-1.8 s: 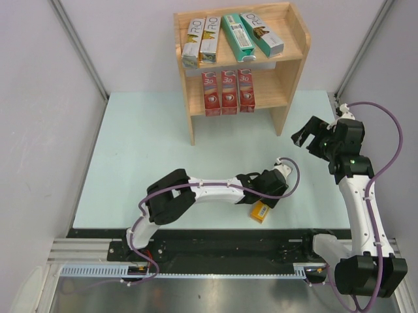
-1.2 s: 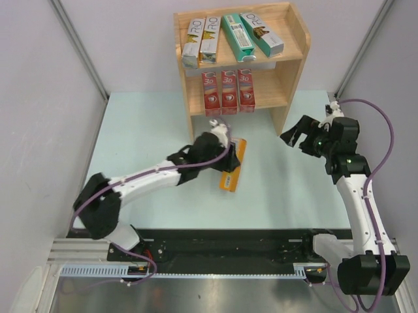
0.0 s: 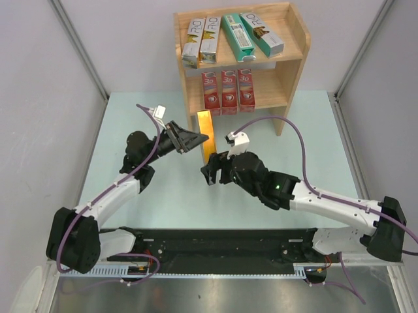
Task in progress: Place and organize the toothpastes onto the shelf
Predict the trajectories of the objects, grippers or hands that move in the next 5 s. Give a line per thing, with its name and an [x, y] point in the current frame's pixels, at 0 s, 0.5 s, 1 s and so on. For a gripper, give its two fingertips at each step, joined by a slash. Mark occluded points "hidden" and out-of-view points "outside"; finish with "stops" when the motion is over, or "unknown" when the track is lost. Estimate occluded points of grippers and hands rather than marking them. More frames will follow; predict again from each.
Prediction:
orange toothpaste box: [207, 139] [207, 136] [224, 119] [230, 99] [233, 78] [232, 67] [230, 63] [233, 56] [234, 53] stops
robot's left gripper: [205, 136]/[208, 136] [204, 135]/[207, 135] [197, 133]/[203, 135] [185, 128]/[197, 132] [185, 133]/[198, 136] [184, 136]/[198, 139] [183, 138]/[197, 141] [176, 123]/[192, 127] [199, 108]/[216, 117] [238, 104]/[241, 107] [254, 95]/[255, 95]
robot's right gripper: [202, 169]/[221, 163] [205, 162]/[215, 160] [216, 151]/[225, 149] [230, 128]/[237, 126] [231, 99]/[233, 99] [229, 91]/[229, 92] [230, 86]/[228, 89] [232, 78]/[230, 82] [233, 74]/[230, 80] [234, 72]/[230, 81] [235, 66]/[231, 75]

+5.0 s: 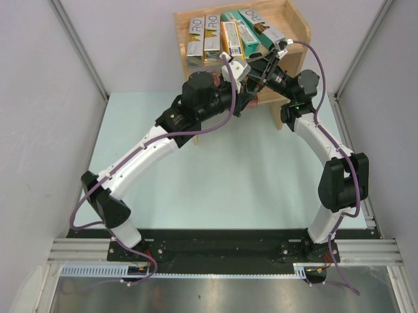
orange toothpaste box: [234, 50] [234, 47] [233, 40] [231, 34] [229, 32] [226, 32] [224, 31] [223, 35] stops
robot's left gripper: [255, 94]/[256, 94] [251, 84]/[252, 85] [245, 68]/[246, 69] [245, 60]/[246, 61] [237, 53]/[239, 54] [229, 50]/[239, 55] [190, 67]/[205, 76] [181, 93]/[197, 102] [177, 98]/[200, 109] [176, 117]/[197, 125] [175, 132]/[197, 137]
robot's right gripper: [235, 66]/[231, 75] [237, 65]/[233, 74] [240, 61]/[234, 70] [244, 58]/[239, 67] [245, 49]/[241, 57] [235, 39]/[239, 46] [228, 38]/[238, 43] [219, 32]/[236, 37] [222, 48]/[241, 53] [248, 82]/[270, 84] [258, 122]/[280, 125]

